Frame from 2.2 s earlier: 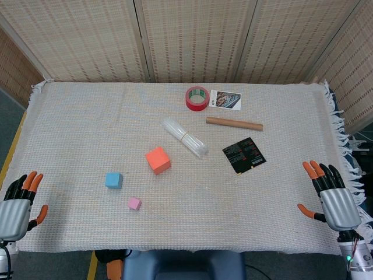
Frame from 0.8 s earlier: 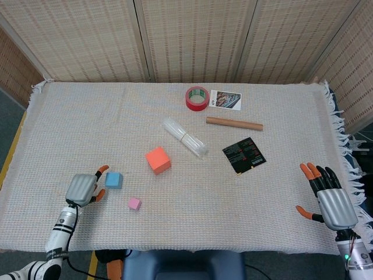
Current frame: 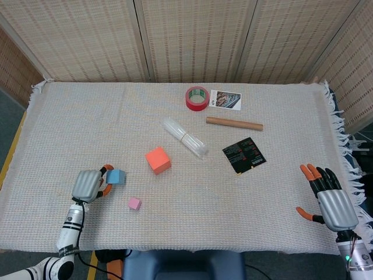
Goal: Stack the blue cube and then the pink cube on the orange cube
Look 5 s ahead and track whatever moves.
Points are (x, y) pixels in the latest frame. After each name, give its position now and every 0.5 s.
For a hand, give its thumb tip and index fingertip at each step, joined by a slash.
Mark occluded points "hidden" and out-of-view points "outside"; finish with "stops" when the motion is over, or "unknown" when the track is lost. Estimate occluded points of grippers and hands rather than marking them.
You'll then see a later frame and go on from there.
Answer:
blue cube: (116, 177) (122, 170) (133, 159) (147, 155) (159, 157) stops
left robot hand: (110, 184)/(112, 169) (116, 179)/(119, 162) (127, 167)/(132, 150) (140, 160)/(148, 145) (150, 160)/(162, 147) stops
right robot hand: (297, 208)/(301, 165) (296, 209)/(300, 166) (297, 208)/(302, 166) (299, 207)/(304, 165) (300, 206)/(306, 164) stops

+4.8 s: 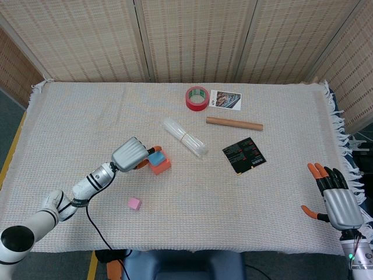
pink cube: (135, 204) (135, 204) (135, 204) (135, 204) (135, 204) (133, 204) (127, 196) (124, 168) (131, 152) (144, 150) (153, 151)
left robot hand: (147, 160)/(161, 149) (148, 162)/(162, 148) (141, 189)/(154, 171) (128, 212)/(139, 192) (130, 213)/(139, 194) (128, 208)/(135, 198) (122, 200)/(129, 189) (121, 174)/(124, 161) (128, 159)/(129, 146) (142, 156)/(141, 144) (151, 158)/(150, 145)
right robot hand: (302, 206)/(308, 164) (302, 206)/(308, 164) (300, 208)/(305, 166) (296, 211)/(299, 169) (296, 211)/(299, 169) (295, 211)/(299, 169) (295, 212)/(299, 169) (294, 212)/(297, 170) (294, 212)/(297, 170) (295, 214)/(297, 171) (295, 216)/(297, 172)

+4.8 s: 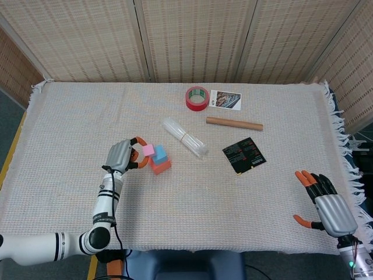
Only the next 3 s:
pink cube: (149, 150) (158, 153) (155, 152) stops
left robot hand: (147, 157)/(146, 145) (157, 159)/(156, 146) (154, 158)/(153, 146) (153, 157)/(152, 144) (150, 159)/(150, 143) (122, 176)/(122, 152) (94, 190)/(94, 161)

